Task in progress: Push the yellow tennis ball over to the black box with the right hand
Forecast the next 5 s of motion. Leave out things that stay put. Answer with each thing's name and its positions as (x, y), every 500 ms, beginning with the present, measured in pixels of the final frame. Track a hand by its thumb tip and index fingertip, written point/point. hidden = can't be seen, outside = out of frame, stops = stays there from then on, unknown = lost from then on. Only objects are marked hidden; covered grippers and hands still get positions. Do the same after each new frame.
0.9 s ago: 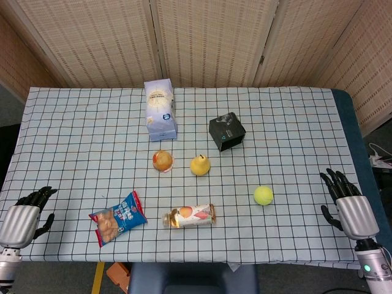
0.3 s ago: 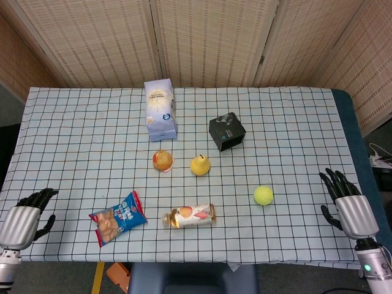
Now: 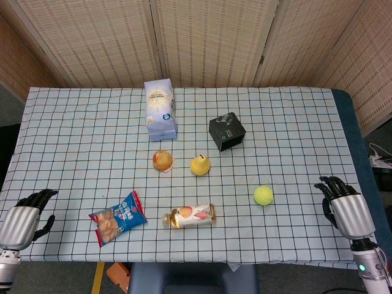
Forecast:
yellow tennis ball: (263, 195) (263, 195) (263, 195) (263, 192) (263, 185) (262, 178) (257, 171) (254, 165) (250, 158) (248, 152) (243, 148)
left hand: (53, 216)/(58, 192) (55, 219)/(60, 195) (54, 219)/(60, 196) (52, 218)/(57, 196) (52, 219)/(57, 197) (52, 219)/(58, 197) (54, 219)/(59, 199) stops
right hand: (325, 200)/(314, 185) (299, 197)/(303, 200) (277, 203)/(282, 204) (266, 200)/(270, 201) (261, 195)/(265, 195) (258, 191)/(262, 189) (257, 183)/(261, 181) (252, 176)/(255, 175) (247, 168)/(250, 166) (245, 162)/(249, 160) (239, 158)/(242, 155)

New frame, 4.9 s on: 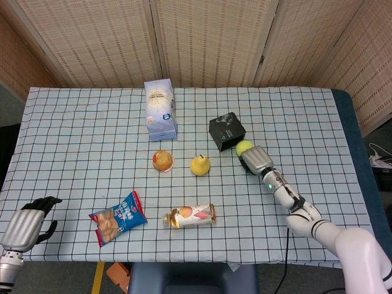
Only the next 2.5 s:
yellow tennis ball: (244, 148) (238, 145) (233, 142) (229, 141) hidden hidden
right hand: (240, 158)/(244, 156) (235, 156)/(237, 153) (234, 162)/(230, 152) (233, 167)/(225, 148) (235, 170)/(223, 143) (237, 172)/(222, 144)

